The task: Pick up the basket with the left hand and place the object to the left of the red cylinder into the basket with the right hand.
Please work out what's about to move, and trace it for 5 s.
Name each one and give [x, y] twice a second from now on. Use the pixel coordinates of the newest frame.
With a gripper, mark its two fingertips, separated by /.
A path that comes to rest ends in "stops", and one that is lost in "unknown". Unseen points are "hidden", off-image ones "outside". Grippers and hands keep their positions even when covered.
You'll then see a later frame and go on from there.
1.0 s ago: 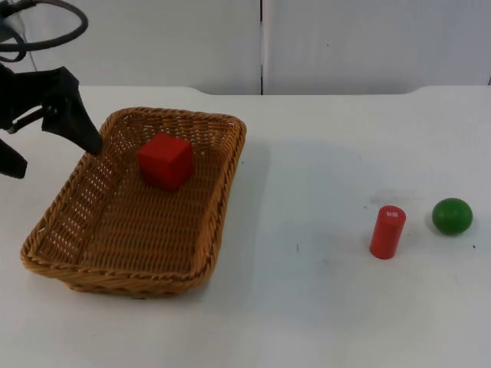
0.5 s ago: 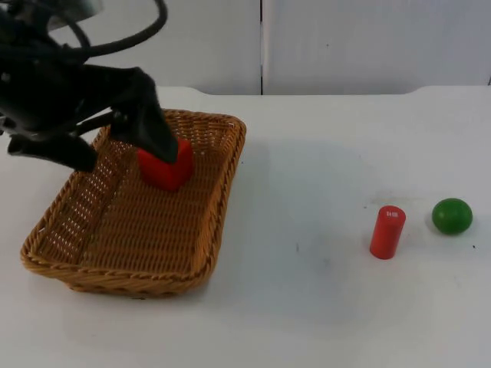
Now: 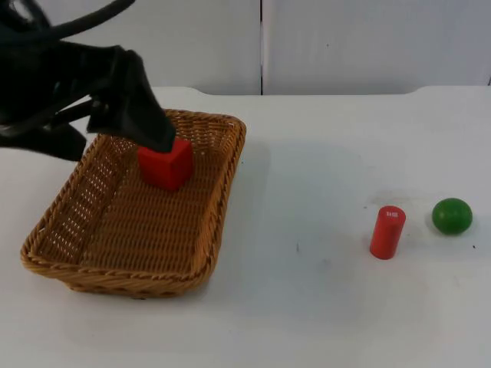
robot's left gripper: [95, 148]/[166, 140] [46, 106]/[124, 97] outside/[33, 25] outside outside outside outside outside outside outside outside

